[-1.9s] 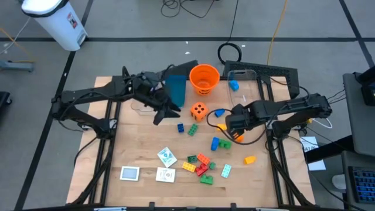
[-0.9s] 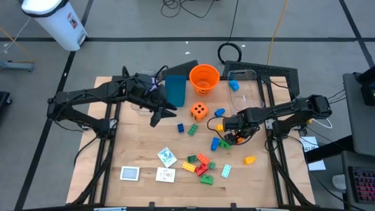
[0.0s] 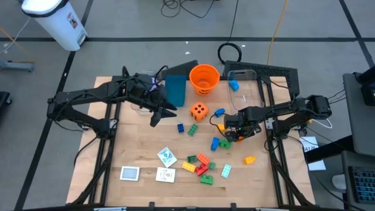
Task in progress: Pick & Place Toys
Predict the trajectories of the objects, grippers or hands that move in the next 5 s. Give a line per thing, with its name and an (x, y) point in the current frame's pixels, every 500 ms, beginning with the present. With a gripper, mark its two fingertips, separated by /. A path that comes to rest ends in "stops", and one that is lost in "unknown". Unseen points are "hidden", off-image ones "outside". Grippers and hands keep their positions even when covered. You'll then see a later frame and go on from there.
orange toy block: (238, 137) (238, 137) hidden (225, 112) (229, 86) (241, 66) (244, 70) (244, 79) (244, 82) stops
robot's left gripper: (177, 110)/(177, 116) (177, 110)/(177, 116) (177, 110)/(177, 116) (178, 109)/(178, 115) (178, 109)/(178, 115) (178, 107)/(178, 113) (178, 107)/(178, 112) (178, 106)/(178, 111) (178, 100)/(178, 106) stops
robot's right gripper: (238, 140)/(246, 138) (238, 140)/(243, 138) (234, 135)/(239, 134) (223, 114)/(226, 114) (225, 92)/(228, 91) (244, 66)/(249, 64) (244, 80)/(248, 78) (245, 87)/(250, 86) (242, 88)/(247, 88) (240, 88)/(244, 87) (240, 86)/(245, 85)

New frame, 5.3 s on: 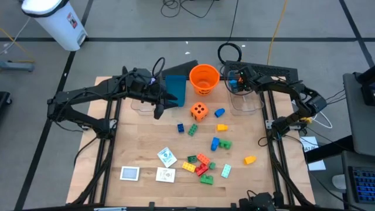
robot's left gripper: (177, 99)/(178, 105) (177, 99)/(178, 105) (177, 99)/(178, 105) (179, 95)/(179, 101) (157, 87)/(157, 93) (151, 102)/(151, 108) (157, 107)/(157, 113) (160, 109)/(160, 115) stops
robot's right gripper: (240, 86)/(245, 85) (239, 86)/(246, 85) (239, 81)/(246, 80) (234, 71)/(240, 70) (219, 73)/(222, 71) (206, 99)/(209, 93) (209, 139)/(211, 131) (214, 147)/(215, 139) (215, 144)/(216, 137) (215, 146)/(217, 139) (214, 146)/(215, 144)

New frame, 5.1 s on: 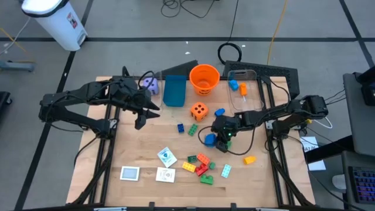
green toy block: (225, 144) (226, 144) (226, 144) (226, 144) (226, 144) (226, 144) (226, 143) (226, 142) (220, 140) (205, 137) (199, 127)
large blue toy block: (210, 140) (207, 140) (207, 140) (207, 140) (207, 140) (207, 140) (207, 140) (207, 140) (207, 140) (203, 140) (202, 139)
robot's left gripper: (160, 110)/(160, 116) (160, 110)/(160, 116) (160, 110)/(160, 116) (161, 109)/(161, 115) (161, 109)/(161, 115) (161, 109)/(161, 115) (161, 109)/(161, 115) (161, 109)/(161, 115) (161, 109)/(161, 115) (165, 107)/(165, 113) (184, 112)/(182, 120)
robot's right gripper: (213, 145)/(213, 145) (209, 144)/(209, 144) (216, 145)/(217, 142) (224, 143)/(225, 137) (223, 143)/(225, 138) (226, 146)/(228, 140) (226, 142)/(228, 138) (227, 141)/(227, 138) (221, 141)/(222, 139) (204, 138)/(204, 136) (200, 124)/(200, 123)

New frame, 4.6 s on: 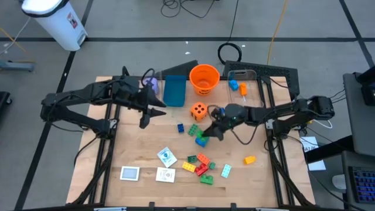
green toy block: (202, 136) (199, 124) (200, 124) (202, 124) (202, 126) (203, 127) (204, 128) (205, 128) (205, 128) (204, 121) (202, 110)
robot's left gripper: (167, 107)/(167, 114) (188, 113)/(186, 120) (196, 118)/(192, 127) (202, 119)/(196, 131) (203, 118)/(198, 129) (205, 121)/(200, 132) (204, 123)/(200, 131) (204, 124)/(200, 130) (204, 124)/(201, 130) (203, 121)/(199, 127) (199, 105)/(197, 110)
robot's right gripper: (201, 135)/(202, 134) (201, 124)/(200, 123) (202, 123)/(201, 123) (203, 123)/(202, 123) (204, 125)/(203, 125) (205, 125)/(204, 125) (206, 125)/(204, 125) (206, 125)/(204, 125) (206, 125)/(204, 125) (209, 113)/(205, 114) (202, 99)/(199, 97)

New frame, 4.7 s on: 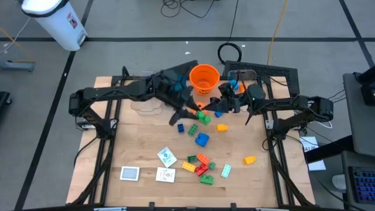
green toy block: (203, 118) (201, 105) (198, 92) (198, 86) (199, 86) (199, 87) (198, 87) (199, 85) (213, 81) (236, 78) (247, 83)
robot's left gripper: (201, 112)/(198, 118) (198, 101)/(196, 106) (194, 87)/(193, 91) (195, 82)/(194, 87) (196, 83)/(195, 87) (196, 84)/(196, 88) (197, 84)/(196, 89) (198, 76)/(196, 85) (178, 50)/(178, 60) (168, 51)/(169, 60) (173, 63)/(174, 72)
robot's right gripper: (208, 108)/(204, 108) (196, 95)/(195, 91) (202, 85)/(202, 80) (202, 86)/(203, 82) (202, 87)/(203, 84) (201, 89)/(202, 86) (201, 90)/(201, 87) (201, 88)/(201, 85) (215, 81)/(217, 78) (241, 81)/(245, 80) (247, 87)/(251, 86)

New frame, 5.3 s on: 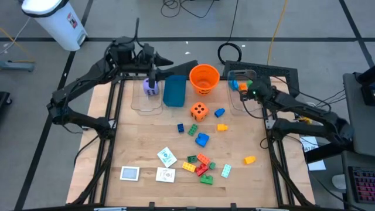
robot's left gripper: (173, 63)/(175, 73) (173, 63)/(175, 73) (175, 63)/(177, 72) (175, 63)/(177, 72) (175, 63)/(177, 72) (175, 63)/(177, 72) (172, 53)/(174, 62) stops
robot's right gripper: (250, 89)/(254, 88) (250, 89)/(254, 88) (248, 90)/(251, 89) (247, 91)/(251, 91) (246, 90)/(252, 89) (244, 79)/(250, 79) (232, 78)/(236, 77) (225, 81)/(228, 79) (223, 85)/(225, 83) (223, 85)/(225, 83) (220, 90)/(222, 88)

